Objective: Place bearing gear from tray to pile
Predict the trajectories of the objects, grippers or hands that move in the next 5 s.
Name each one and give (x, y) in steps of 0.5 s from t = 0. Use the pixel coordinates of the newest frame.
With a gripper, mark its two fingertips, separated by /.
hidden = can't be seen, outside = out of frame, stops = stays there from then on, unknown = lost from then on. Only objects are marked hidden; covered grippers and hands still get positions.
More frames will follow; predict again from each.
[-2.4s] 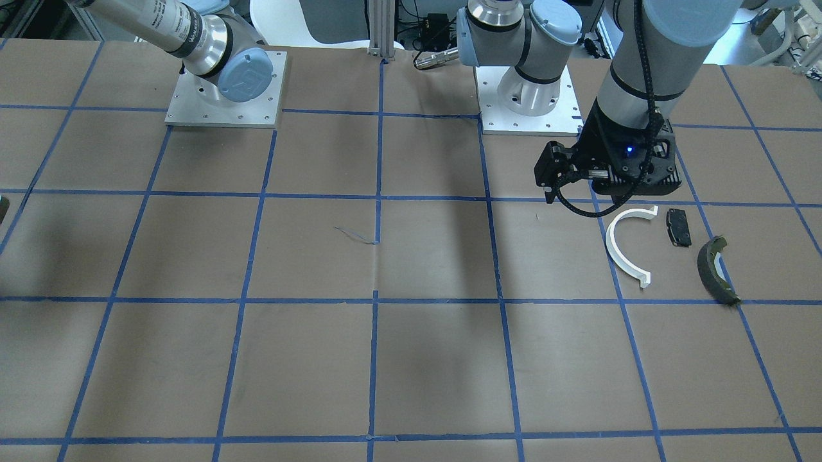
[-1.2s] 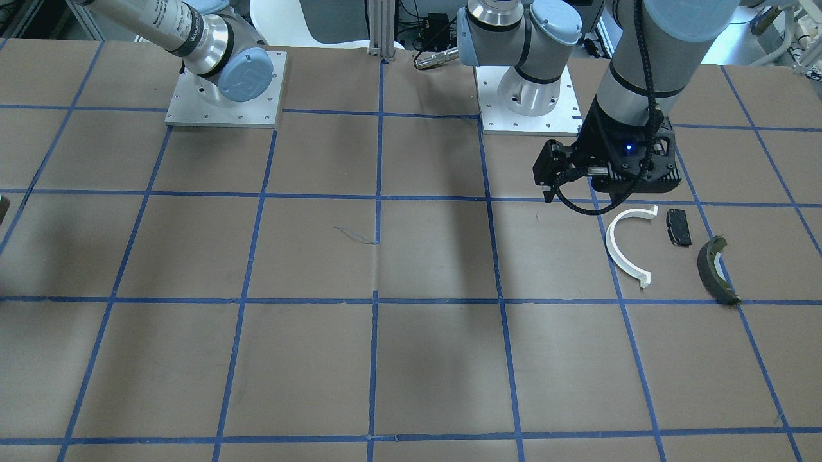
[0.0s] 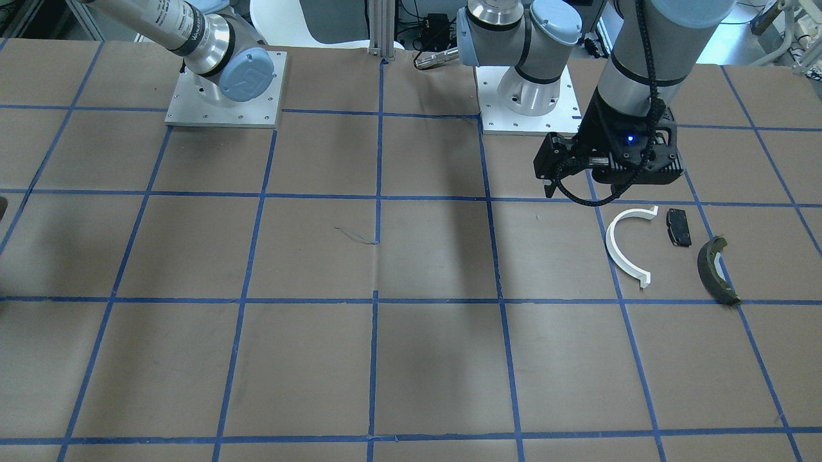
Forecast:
robot's left gripper: (609, 195)/(549, 195) (609, 196)/(549, 196) (609, 196)/(549, 196) (612, 194)/(552, 195) (619, 193)/(558, 194) (623, 197)/(563, 198) (623, 197)/(563, 199) (617, 224)/(558, 226) (552, 263)/(496, 264) (465, 290)/(414, 290) (429, 302)/(382, 301)
robot's right gripper: outside outside outside (154, 246)/(136, 247) (327, 259)/(313, 257) (406, 274)/(392, 270) (417, 278)/(391, 271) (396, 277)/(348, 266) (254, 265)/(201, 253) (88, 257)/(27, 246) outside

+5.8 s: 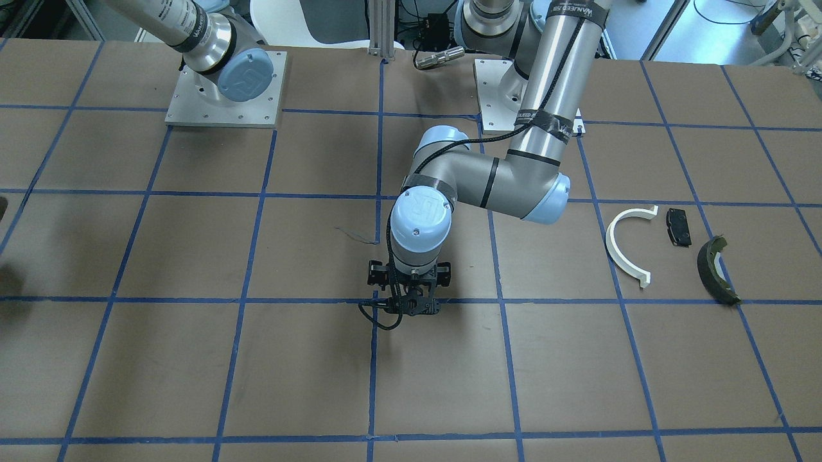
robot's left gripper: (428, 288)/(384, 287) (423, 283)/(392, 283) (416, 281)/(401, 281) (419, 286)/(408, 286) (506, 296)/(493, 297) (637, 290)/(623, 289) (709, 267)/(696, 265) (690, 261)/(679, 260) (666, 258)/(655, 256) (669, 259)/(649, 256) (701, 262)/(656, 257)
robot's right gripper: outside outside outside outside outside outside outside (159, 287)/(145, 285) (340, 304)/(329, 299) (398, 289)/(389, 283) (406, 306)/(370, 289)

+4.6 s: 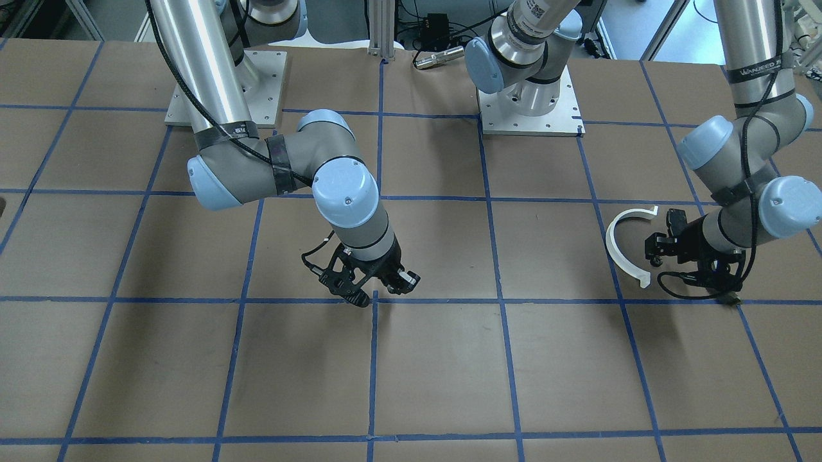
robot's left gripper: (673, 259)/(648, 256) (707, 263)/(661, 258) (728, 273)/(673, 268) (626, 277)/(570, 277) (499, 271)/(447, 275) (447, 281)/(399, 284) (429, 291)/(383, 293) (424, 290)/(381, 292) (419, 290)/(386, 291) (415, 292)/(389, 294) (410, 295)/(396, 296)
robot's right gripper: (400, 290)/(389, 282) (404, 310)/(363, 292) (300, 282)/(244, 258) (187, 222)/(122, 211) (190, 219)/(131, 213) (202, 223)/(134, 215) (206, 222)/(141, 213) (207, 221)/(145, 208) (210, 215)/(148, 199) (217, 215)/(153, 202) (219, 215)/(153, 206)

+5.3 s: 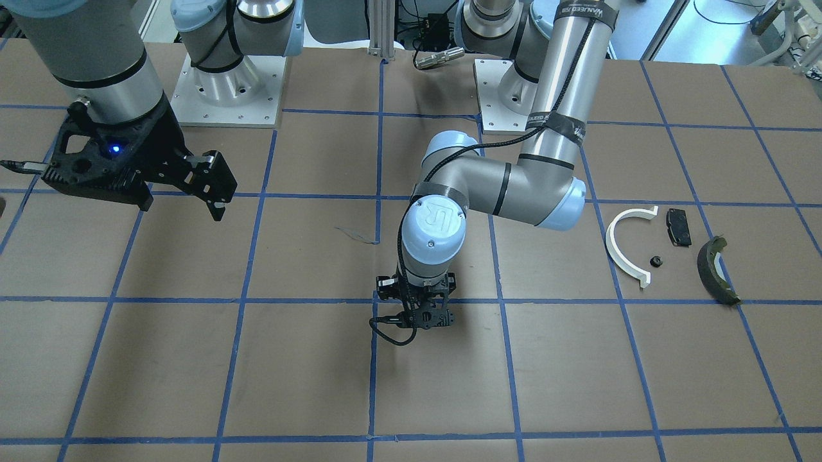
robot's left gripper: (421, 299)/(406, 299) (509, 304)/(492, 305) (639, 294)/(621, 292) (710, 275)/(694, 271) (715, 269)/(700, 266) (688, 269)/(674, 266) (676, 264)/(663, 261) (677, 263)/(664, 260) (678, 262)/(663, 259) (689, 263)/(661, 256) (717, 267)/(676, 261)

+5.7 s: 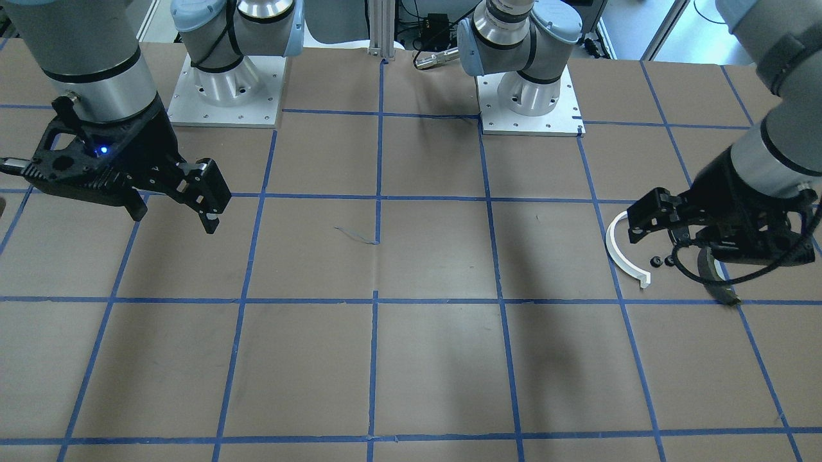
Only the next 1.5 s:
robot's left gripper: (693, 242)/(632, 238) (590, 212)/(527, 207) (565, 187)/(507, 182) (589, 179)/(531, 175)

